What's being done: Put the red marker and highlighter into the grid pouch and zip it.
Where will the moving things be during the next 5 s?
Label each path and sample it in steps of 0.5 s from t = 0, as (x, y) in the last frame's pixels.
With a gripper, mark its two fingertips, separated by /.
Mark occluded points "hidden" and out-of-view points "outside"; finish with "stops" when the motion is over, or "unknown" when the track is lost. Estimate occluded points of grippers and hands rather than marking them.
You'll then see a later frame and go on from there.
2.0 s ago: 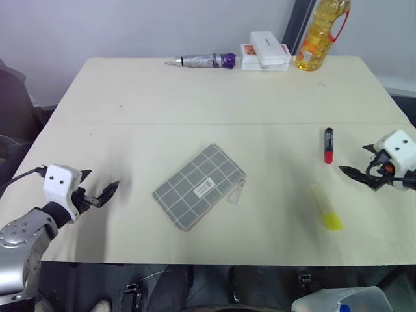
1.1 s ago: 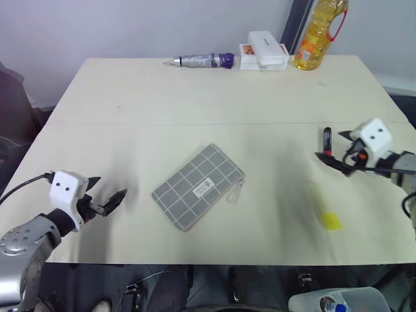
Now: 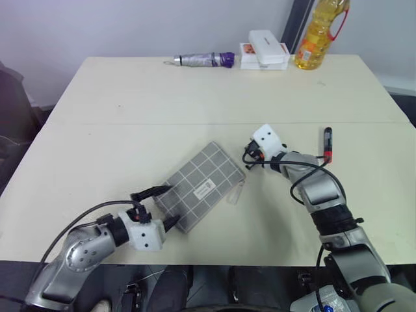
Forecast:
grey grid zipper pouch: (200, 187) (198, 187) (196, 187) (195, 187) (194, 187) (190, 183) (185, 170) (197, 152) (204, 144) (207, 142) (221, 136)
left gripper: (173, 186)/(180, 216) (181, 186)/(187, 214) (152, 192)/(161, 226) (165, 194)/(168, 229) (179, 194)/(177, 227) (178, 196)/(174, 213) (175, 184)/(172, 192) (177, 164)/(179, 167) (183, 156)/(186, 158) (188, 155)/(191, 157) (199, 147)/(202, 150)
right gripper: (246, 154)/(249, 151) (232, 162)/(235, 160) (229, 164)/(232, 161) (228, 164)/(230, 161) (226, 164)/(228, 162) (225, 164)/(227, 162) (229, 154)/(232, 151) (240, 135)/(248, 129) (231, 132)/(248, 121) (225, 137)/(232, 132) (205, 155)/(210, 151)

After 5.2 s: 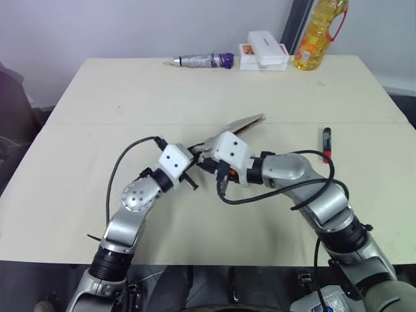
red and black marker: (327, 146) (327, 146) (328, 146) (300, 139) (278, 135) (277, 138) (281, 137) (287, 132) (277, 135) (275, 138) (276, 141)
left gripper: (205, 143)/(207, 146) (206, 146)/(209, 149) (209, 150)/(211, 153) stops
right gripper: (196, 164)/(200, 160) (247, 166)/(258, 152) (314, 159)/(329, 142) (302, 151)/(309, 141) (290, 148)/(296, 140) (289, 150)/(295, 142) (293, 149)/(299, 141) (299, 143)/(306, 136) (289, 147)/(296, 139) (288, 150)/(294, 142) (289, 153)/(294, 144)

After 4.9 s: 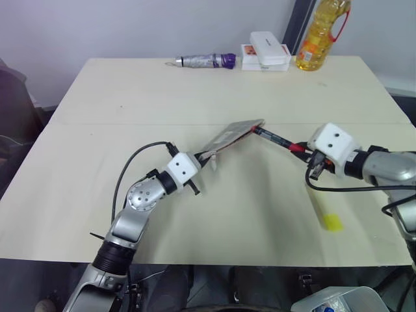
grey grid zipper pouch: (230, 136) (235, 142) (242, 150) (250, 140) (255, 143) (257, 144) (256, 143) (254, 150) (258, 149) (254, 130) (256, 133)
red and black marker: (278, 139) (264, 144) (249, 147) hidden hidden hidden hidden hidden hidden hidden hidden
yellow highlighter: (326, 207) (326, 207) (327, 207) (329, 210) (322, 189) (311, 152) (301, 153) (287, 159) (262, 166) hidden hidden
left gripper: (209, 151)/(211, 155) (213, 157)/(215, 162) (219, 164)/(220, 169) (225, 151)/(228, 156) (229, 155)/(232, 160) (229, 155)/(232, 160) (228, 154)/(231, 159) (231, 162)/(233, 168) (235, 157)/(237, 162) (232, 137)/(235, 141) (230, 138)/(235, 143)
right gripper: (291, 151)/(296, 143) (280, 158)/(287, 139) (269, 164)/(277, 133) (312, 196)/(332, 177) (319, 198)/(336, 185) (317, 164)/(324, 153) (307, 165)/(315, 153) (296, 167)/(299, 155) (270, 162)/(279, 139) (256, 147)/(276, 119) (246, 149)/(266, 129)

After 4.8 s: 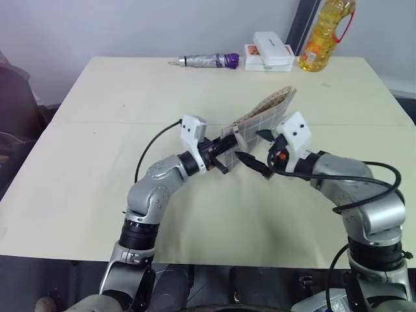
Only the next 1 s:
grey grid zipper pouch: (257, 129) (253, 140) (248, 151)
left gripper: (233, 134)/(237, 138) (225, 143)/(234, 151) (217, 152)/(231, 164)
right gripper: (235, 152)/(255, 132) (264, 144)/(283, 125) (293, 136)/(310, 119)

